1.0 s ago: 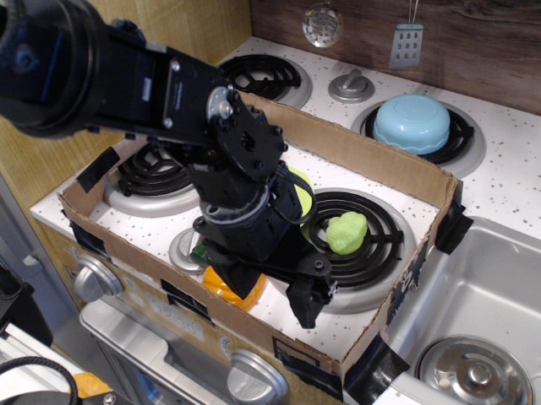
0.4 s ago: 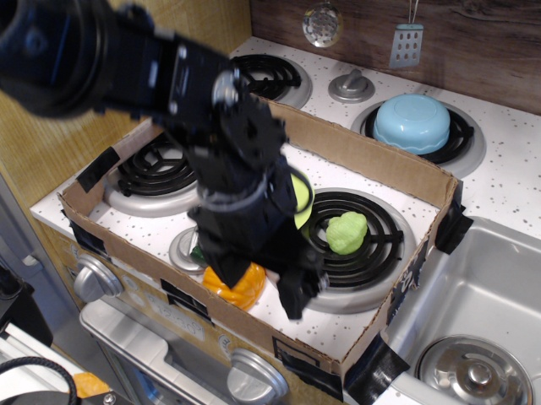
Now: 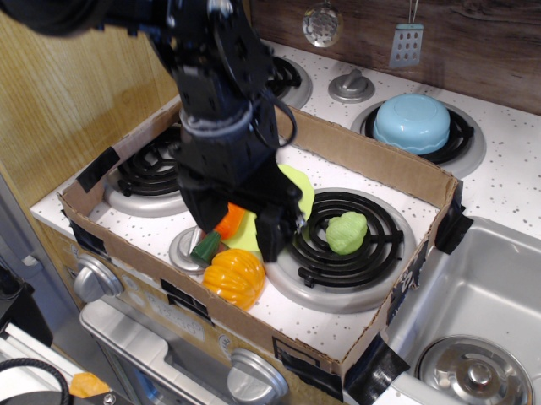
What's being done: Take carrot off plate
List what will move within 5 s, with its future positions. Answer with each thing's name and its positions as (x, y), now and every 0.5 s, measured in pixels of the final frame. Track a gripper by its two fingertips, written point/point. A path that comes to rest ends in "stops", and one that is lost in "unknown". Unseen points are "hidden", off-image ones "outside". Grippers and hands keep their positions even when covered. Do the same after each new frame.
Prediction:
orange toy carrot with green stem: (227, 208) (227, 208) (227, 208) (227, 208) (228, 205) (218, 214) (208, 202) (225, 201) (272, 251) (314, 272) (331, 276)
black robot gripper: (207, 232)/(270, 260) (192, 210)/(251, 233) (194, 212)/(248, 231) (200, 215)/(241, 229) (208, 213)/(241, 225) (197, 220)/(225, 236) (191, 207)/(207, 222) (206, 211)/(220, 225) (257, 260)/(277, 277) (294, 281)/(320, 299) (313, 285)/(338, 302)

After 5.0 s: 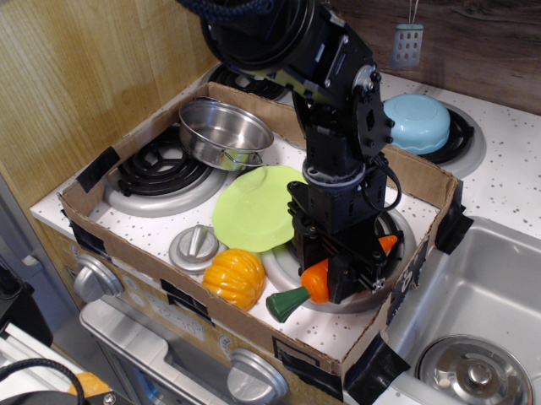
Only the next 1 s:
orange toy carrot with green stem: (331, 276) (352, 297) (353, 297)
black robot gripper: (313, 285)/(338, 302) (318, 261)/(367, 310) (328, 208)/(385, 261)

